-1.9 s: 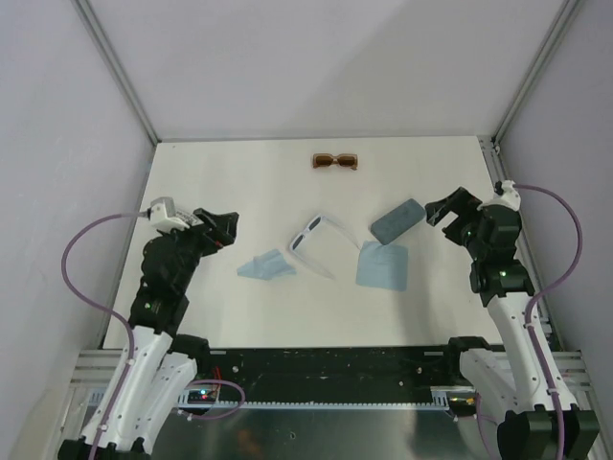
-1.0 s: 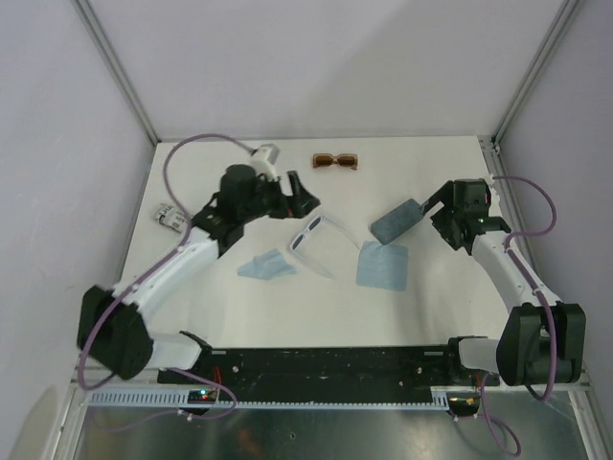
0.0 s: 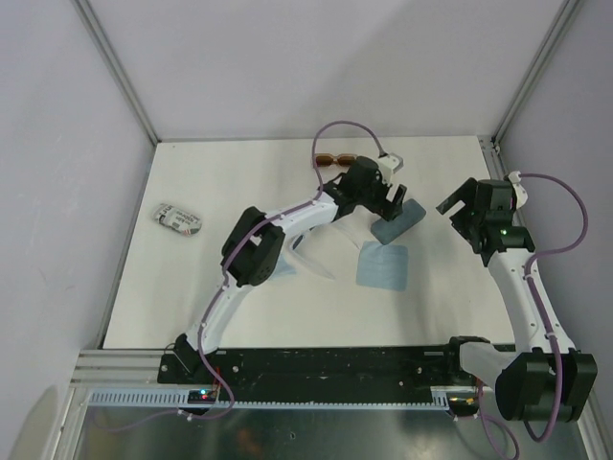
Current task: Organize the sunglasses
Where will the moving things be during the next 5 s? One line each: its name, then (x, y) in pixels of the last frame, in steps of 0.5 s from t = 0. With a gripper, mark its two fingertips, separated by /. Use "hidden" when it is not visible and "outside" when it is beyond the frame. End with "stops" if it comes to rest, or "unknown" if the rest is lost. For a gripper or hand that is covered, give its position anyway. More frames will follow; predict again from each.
grey-blue glasses case with green lining: (397, 221) (397, 221) (397, 221) (372, 197) (367, 186) (375, 186) (381, 191) (382, 195) (382, 199) (383, 201) (382, 206)
robot's left gripper: (381, 197)/(402, 212) (389, 212)/(409, 232) (384, 218)/(399, 232) (369, 209)/(385, 213) (362, 193)/(370, 188) (374, 199)/(372, 190) (383, 208)/(380, 199) (380, 210)/(377, 200) (374, 203)/(369, 193) (381, 212)/(377, 201) (381, 211)/(378, 203)
robot's right gripper: (443, 207)/(466, 231) (440, 210)/(464, 234) (439, 208)/(462, 232) (427, 209)/(449, 230) (401, 192)/(417, 203) (384, 185)/(394, 189) (384, 184)/(392, 189) (385, 186)/(392, 191) (384, 189)/(390, 194) stops

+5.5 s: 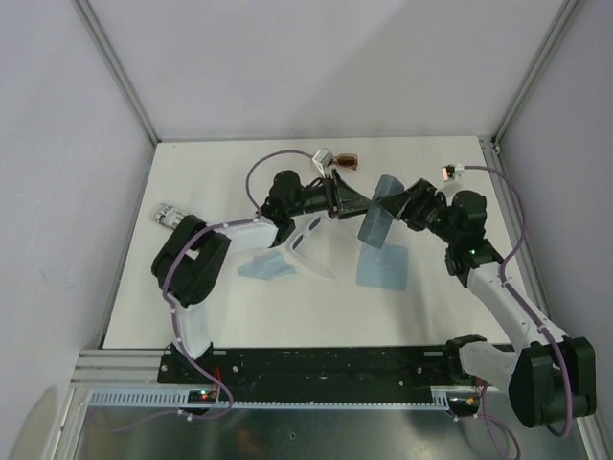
grey-blue glasses case with green lining: (381, 211) (378, 218) (377, 198) (373, 190) (374, 191) (372, 200) (368, 215) (364, 198) (370, 193) (376, 194) (371, 206)
robot's left gripper: (372, 208)/(375, 204) (353, 216)/(364, 212) (356, 204)/(359, 194) (370, 205)/(364, 194) (372, 207)/(367, 199) (364, 209)/(368, 202) (351, 225)/(363, 219) (344, 203)/(351, 196) (355, 200)/(356, 192) (353, 206)/(356, 197) (306, 195)/(326, 190)
robot's right gripper: (378, 200)/(390, 207) (370, 213)/(387, 220) (377, 185)/(384, 190) (375, 179)/(377, 183) (374, 182)/(378, 186) (374, 186)/(386, 194) (369, 206)/(387, 215) (382, 196)/(397, 207) (380, 193)/(383, 196) (378, 195)/(378, 196) (369, 204)/(372, 205)

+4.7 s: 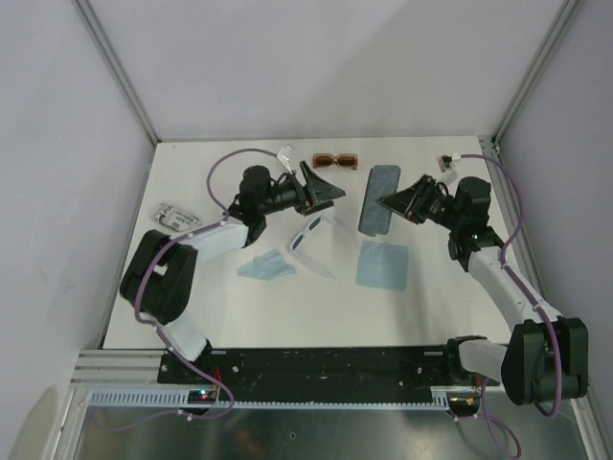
square light blue cleaning cloth: (382, 265) (382, 265) (382, 265) (382, 265) (382, 265) (382, 265) (382, 265) (381, 272) (380, 278) stops
robot's left gripper: (334, 202)/(344, 193) (290, 203)/(314, 201) (279, 218)/(305, 217) (282, 224)/(308, 223) (322, 240)/(347, 247) (331, 251)/(353, 259) (335, 250)/(357, 256) (330, 252)/(349, 256) (344, 267)/(360, 273) (348, 270)/(357, 273) (354, 278)/(360, 280)
robot's right gripper: (380, 200)/(381, 201) (362, 205)/(366, 206) (368, 206)/(375, 206) (371, 212)/(393, 213) (400, 244)/(411, 247) (400, 255)/(407, 257) (400, 263)/(401, 263) (396, 288)/(400, 289) (408, 274)/(416, 277) (400, 281)/(408, 283) (399, 282)/(407, 284)

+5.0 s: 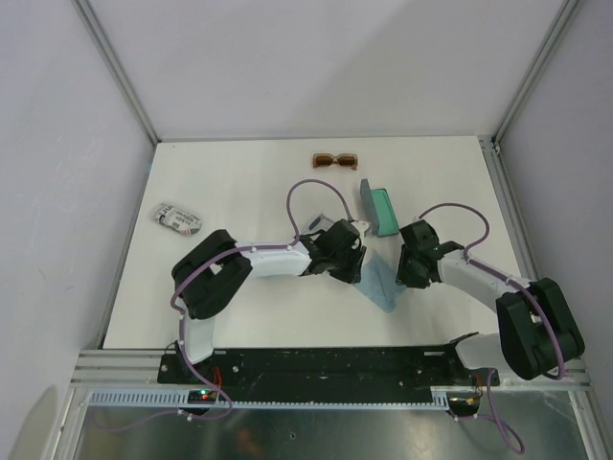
robot's left gripper: (354, 278)/(360, 280) (356, 280)/(358, 281) (355, 278)/(355, 278) (343, 266)/(343, 266) stops
robot's right gripper: (399, 282)/(407, 284) (409, 278)/(409, 278) (411, 275)/(422, 278) (397, 252)/(405, 254) (380, 246)/(386, 247) (375, 243)/(379, 243) (373, 245)/(377, 245) (378, 247)/(382, 248) (377, 249)/(377, 249) (378, 251)/(378, 251) (381, 245)/(381, 245)

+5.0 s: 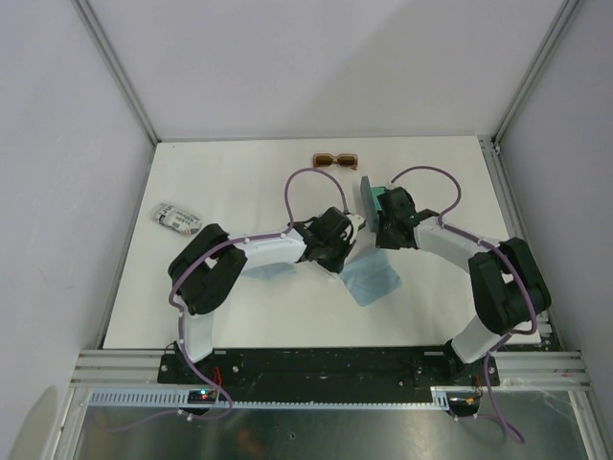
square light blue cleaning cloth: (371, 277) (373, 279) (374, 282) (375, 284) stops
robot's left gripper: (342, 269)/(342, 269) (348, 273)/(348, 273) (350, 279)/(350, 279) (354, 274)/(354, 274) (355, 280)/(355, 280) (356, 284)/(356, 284) (359, 292)/(359, 292) (363, 299)/(367, 305) (345, 276)/(353, 282) (343, 275)/(351, 281) (333, 246)/(342, 251)
robot's right gripper: (381, 245)/(381, 245) (385, 248)/(385, 248) (389, 254)/(389, 254) (394, 257)/(394, 257) (396, 262)/(396, 262) (398, 267)/(398, 267) (400, 271)/(400, 272) (402, 268)/(411, 270) (394, 270)/(402, 272) (391, 266)/(398, 267) (396, 228)/(396, 228)

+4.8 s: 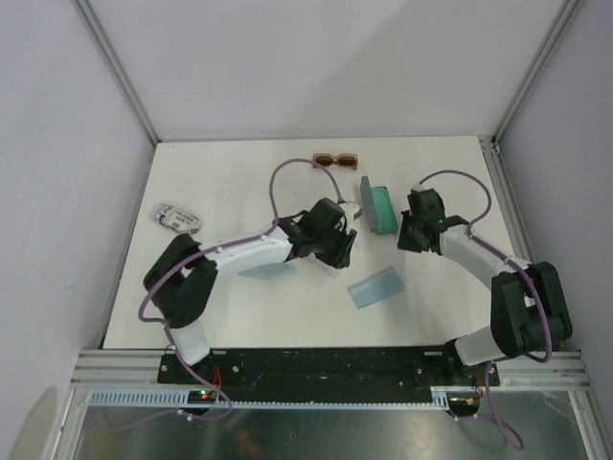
grey-blue glasses case with green lining: (379, 207) (379, 207) (380, 208) (376, 224) stops
robot's left gripper: (339, 258)/(348, 263) (317, 242)/(327, 246) (309, 248)/(318, 251) (310, 246)/(319, 249) (313, 252)/(322, 255) (336, 270)/(344, 275) (338, 277)/(346, 282) (340, 282)/(348, 287) (343, 282)/(351, 287) (349, 283)/(355, 286) (353, 287)/(355, 288)
robot's right gripper: (399, 247)/(400, 247) (389, 217)/(389, 217) (388, 223)/(388, 223) (356, 242)/(356, 242) (392, 211)/(396, 212) (401, 251)/(409, 252) (391, 264)/(398, 265) stops

